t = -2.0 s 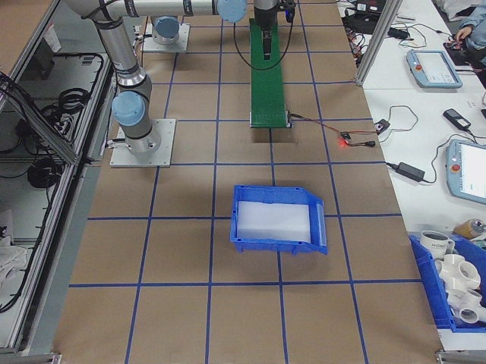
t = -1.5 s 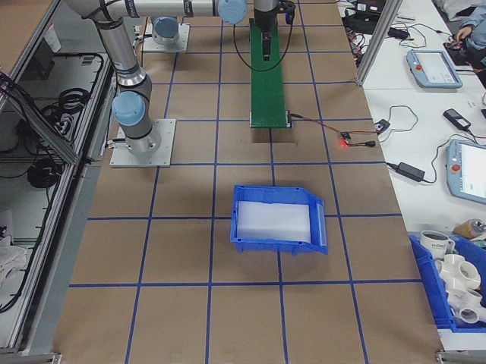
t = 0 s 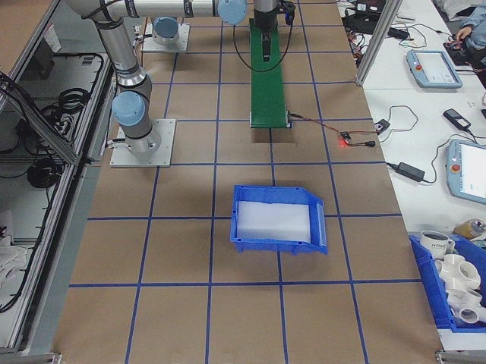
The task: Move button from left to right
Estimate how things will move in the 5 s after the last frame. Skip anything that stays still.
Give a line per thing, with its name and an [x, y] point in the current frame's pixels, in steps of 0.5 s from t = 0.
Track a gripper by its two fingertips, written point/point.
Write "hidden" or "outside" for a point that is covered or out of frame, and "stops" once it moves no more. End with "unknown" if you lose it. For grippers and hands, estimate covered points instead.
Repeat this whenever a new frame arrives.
robot gripper: [267, 62]/[267, 57] [273, 66]/[273, 60] [279, 69]/[279, 64] [283, 72]/[283, 67] [283, 74]/[283, 69] [281, 77]/[280, 72] [278, 79]/[278, 74] [275, 83]/[275, 77] [272, 87]/[272, 81] [268, 91]/[269, 85] [275, 90]/[276, 86]

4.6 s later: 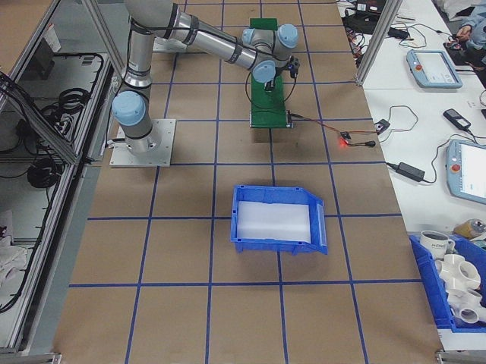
green push button: hidden [279, 88] [276, 115] [273, 150] [269, 186] [268, 200] [268, 209] [267, 217] stops
robot gripper: [268, 91]/[269, 86] [276, 90]/[277, 86] [276, 118]/[276, 114] [273, 154]/[273, 149] [270, 190]/[269, 185] [270, 205]/[268, 199] [270, 215]/[268, 209] [270, 224]/[267, 217] [271, 225]/[267, 216] stops

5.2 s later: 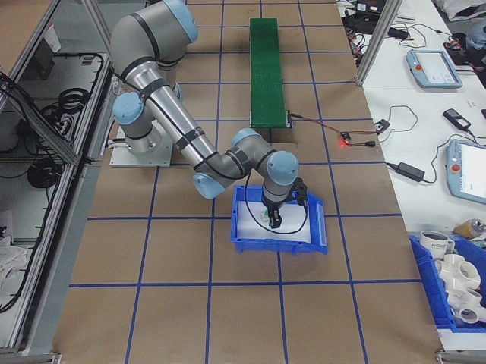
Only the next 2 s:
robot gripper: [275, 228]/[270, 216] [272, 203]/[270, 194] [273, 149]/[272, 141] [275, 95]/[274, 88] [276, 71]/[275, 64]

